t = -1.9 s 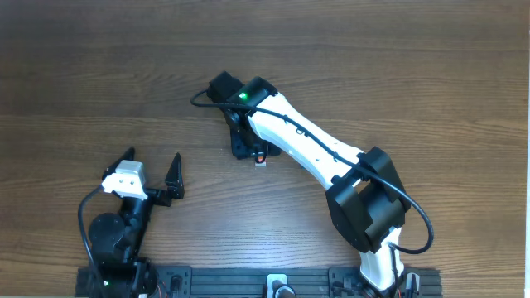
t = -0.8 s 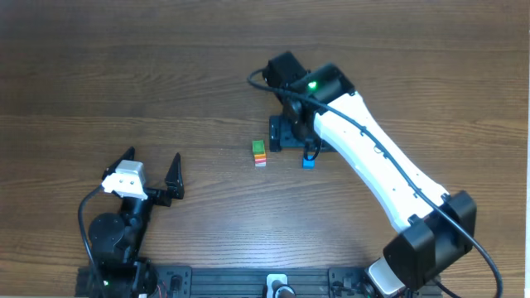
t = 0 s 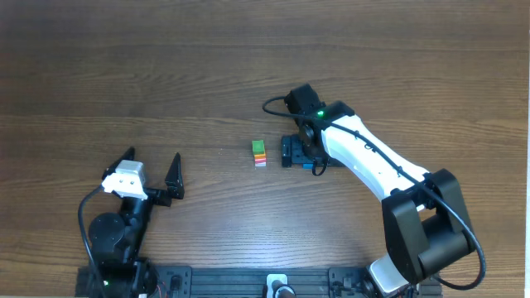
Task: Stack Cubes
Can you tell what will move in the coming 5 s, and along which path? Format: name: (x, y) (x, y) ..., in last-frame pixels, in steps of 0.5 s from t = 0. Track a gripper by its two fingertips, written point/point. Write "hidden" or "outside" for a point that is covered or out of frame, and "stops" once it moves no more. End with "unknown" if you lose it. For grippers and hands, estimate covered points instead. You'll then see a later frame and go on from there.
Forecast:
robot's right gripper: (291, 159)/(328, 159) (291, 161)/(324, 161) (298, 161)/(315, 162) (302, 160)/(310, 160) (307, 164)/(313, 164) (285, 131)/(292, 130) (259, 140)/(266, 139) (255, 141)/(261, 140) stops

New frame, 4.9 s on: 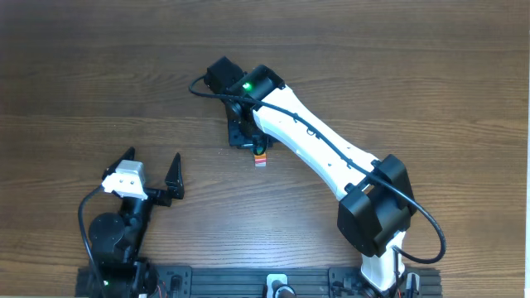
robot's right gripper: (252, 142)/(258, 141) (253, 143)/(260, 142) (254, 144)/(260, 143) (254, 142)/(260, 142) (254, 142)/(261, 142) (248, 145)/(269, 143) (235, 140)/(275, 137) (290, 97)/(329, 99) (360, 107)/(409, 112) (366, 138)/(412, 142) (370, 154)/(414, 158)

